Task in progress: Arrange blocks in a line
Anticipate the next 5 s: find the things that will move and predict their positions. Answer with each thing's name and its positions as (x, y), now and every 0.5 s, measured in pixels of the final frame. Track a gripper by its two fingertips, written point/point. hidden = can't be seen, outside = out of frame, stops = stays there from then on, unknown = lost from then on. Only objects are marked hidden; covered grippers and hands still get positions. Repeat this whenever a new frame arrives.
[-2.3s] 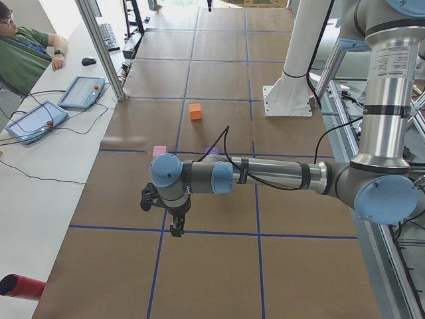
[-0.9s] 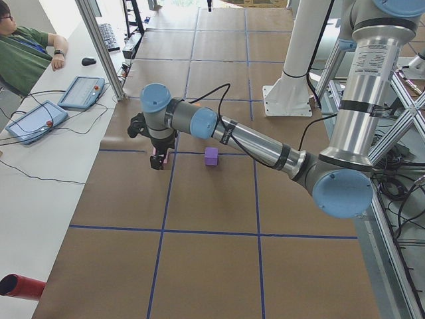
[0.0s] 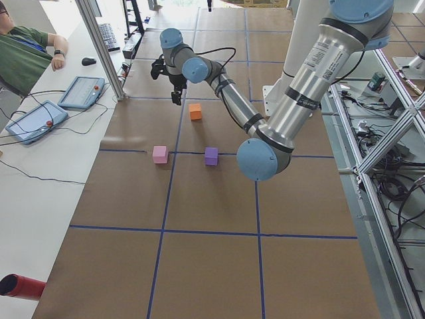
robot's left gripper: (179, 105)/(185, 90) (191, 99)/(194, 86) (197, 102)/(198, 90) (191, 108)/(192, 98) (192, 113)/(193, 103) (194, 113)/(194, 103) (196, 116)/(196, 105) (197, 116)/(197, 106) (195, 113)/(195, 106) (199, 105)/(199, 99) (192, 113)/(193, 107)

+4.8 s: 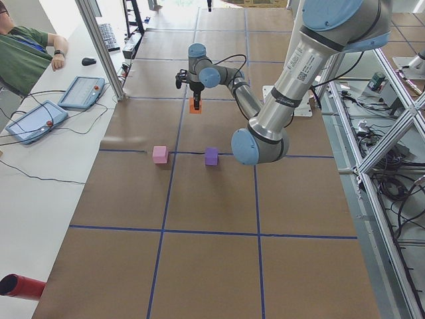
orange block: (195, 106) (191, 119) (186, 131) (183, 142) (183, 147) (183, 152) (184, 153) stops
robot's left gripper: (198, 110)/(198, 103) (183, 123)/(185, 116) (181, 140)/(183, 133) (185, 147)/(187, 140) (185, 153)/(186, 146) (184, 157)/(186, 150) (185, 157)/(187, 150) (185, 158)/(187, 148) (184, 158)/(188, 144) (182, 144)/(186, 131) (163, 139)/(172, 126)

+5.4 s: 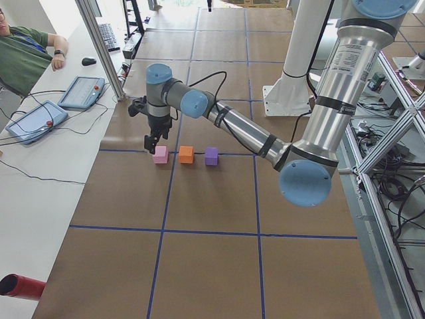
robot's left gripper: (151, 168)/(164, 153) (173, 218)/(186, 198) (178, 233)/(189, 210) (179, 241)/(186, 217) (178, 244)/(183, 220) (178, 243)/(182, 218) stops

